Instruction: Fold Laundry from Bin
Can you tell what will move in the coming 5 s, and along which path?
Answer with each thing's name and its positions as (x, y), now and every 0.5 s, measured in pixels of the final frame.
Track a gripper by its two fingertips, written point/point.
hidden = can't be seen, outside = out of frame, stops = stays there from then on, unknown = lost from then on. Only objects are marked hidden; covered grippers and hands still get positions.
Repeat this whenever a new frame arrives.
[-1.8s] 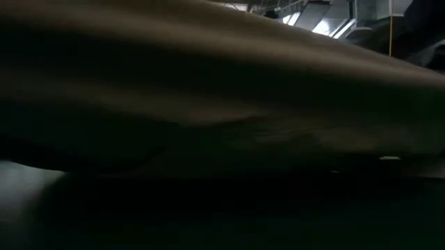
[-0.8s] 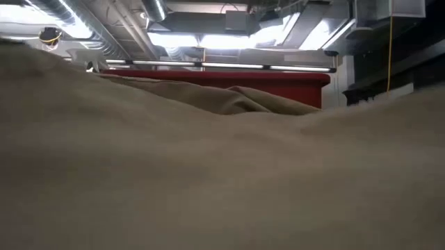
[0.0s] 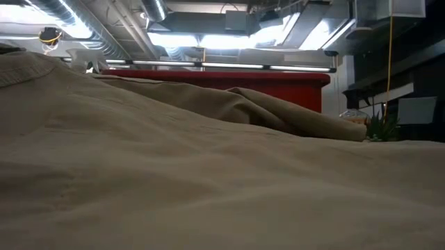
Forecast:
khaki garment: (202, 170) (202, 170) (202, 170) (202, 170) (202, 170) (202, 170) (202, 170) (202, 170) (202, 170) (204, 168) (209, 162)
right gripper: outside (417, 107)/(442, 115) (370, 118)/(417, 141) (365, 133)/(398, 147) (356, 120)/(374, 136) (343, 101)/(351, 126) (345, 119)/(357, 141) (335, 117)/(349, 133) (323, 109)/(330, 114) (308, 83)/(314, 85) (299, 50)/(305, 52)

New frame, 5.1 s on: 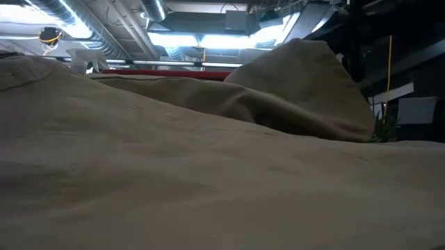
khaki garment: (210, 161) (216, 158) (214, 161) (214, 161) (213, 157) (217, 151) (221, 144) (224, 139) (227, 137) stops
left gripper: outside (129, 57)/(144, 47) (118, 94)/(145, 92) (143, 97)/(160, 94) (133, 87)/(140, 87) (145, 66)/(151, 65) (157, 45)/(162, 43) (167, 28)/(171, 26) outside outside outside
right gripper: (298, 44)/(303, 45) (303, 31)/(309, 33) (303, 42)/(309, 44) (303, 42)/(309, 44) (299, 31)/(305, 33) outside outside outside outside outside outside

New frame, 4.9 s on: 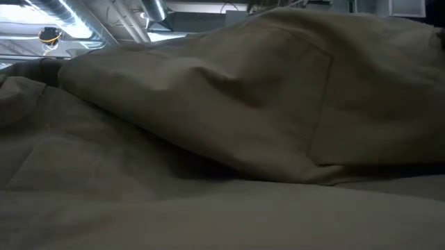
khaki garment: (229, 139) (229, 139) (229, 139) (229, 140) (229, 140) (229, 141) (229, 143) (226, 148) (221, 148) (221, 147) (218, 144)
left gripper: outside (147, 51)/(163, 41) (136, 70)/(161, 65) (125, 82)/(159, 78) (145, 83)/(182, 76) (144, 83)/(172, 79) (145, 84)/(165, 81) (155, 89)/(174, 86) (170, 68)/(211, 52) (185, 67)/(214, 39) (202, 54)/(232, 23)

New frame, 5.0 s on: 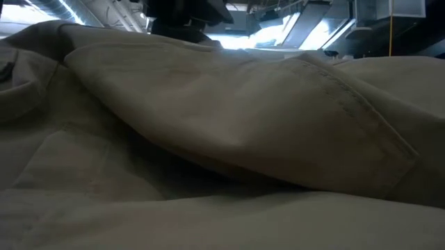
khaki garment: (218, 144) (220, 148) (219, 139) (220, 127) (216, 139) (212, 152) (214, 150) (216, 149) (214, 148) (211, 148) (212, 140)
left gripper: (202, 54)/(232, 23) (199, 70)/(243, 54) (226, 65)/(240, 61) outside outside (133, 48)/(138, 47) (132, 53)/(137, 52) (131, 57)/(136, 56) (129, 53)/(134, 52) (126, 42)/(131, 42) outside
right gripper: outside outside outside outside (343, 23)/(349, 27) (315, 54)/(320, 58) (317, 63)/(322, 65) (319, 71)/(323, 73) (325, 71)/(329, 73) (339, 69)/(343, 72) (357, 43)/(361, 46)

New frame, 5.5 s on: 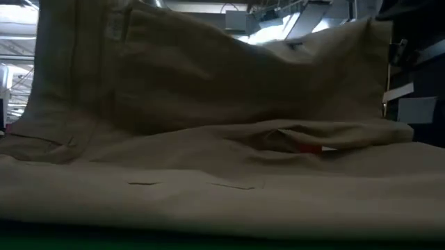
khaki garment: (212, 132) (216, 129) (221, 128) (222, 130) (222, 132) (222, 137) (221, 142) (220, 146) (220, 148) (220, 155) (222, 163)
left gripper: outside outside outside outside outside outside outside outside outside (56, 106)/(96, 103) (41, 148)/(72, 144)
right gripper: (374, 18)/(378, 20) outside outside outside outside outside outside outside outside (367, 100)/(388, 107) (362, 119)/(383, 125)

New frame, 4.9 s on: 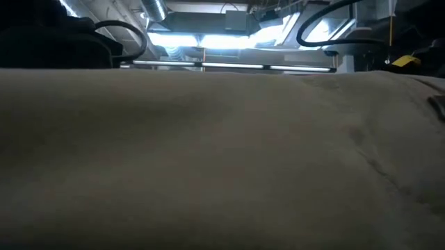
khaki garment: (222, 163) (222, 163) (225, 170) (228, 178) (229, 181) (229, 182) (228, 180) (227, 178) (227, 178) (229, 183) (228, 182)
left gripper: (45, 156)/(76, 153) (24, 115)/(56, 111) (33, 131)/(59, 128) (42, 148)/(61, 145) (30, 134)/(48, 130) (5, 100)/(22, 94) outside outside outside outside outside
right gripper: (362, 125)/(382, 131) (365, 97)/(386, 104) (361, 112)/(383, 118) (356, 126)/(380, 132) (351, 119)/(384, 129) (345, 97)/(391, 114) outside outside outside outside outside

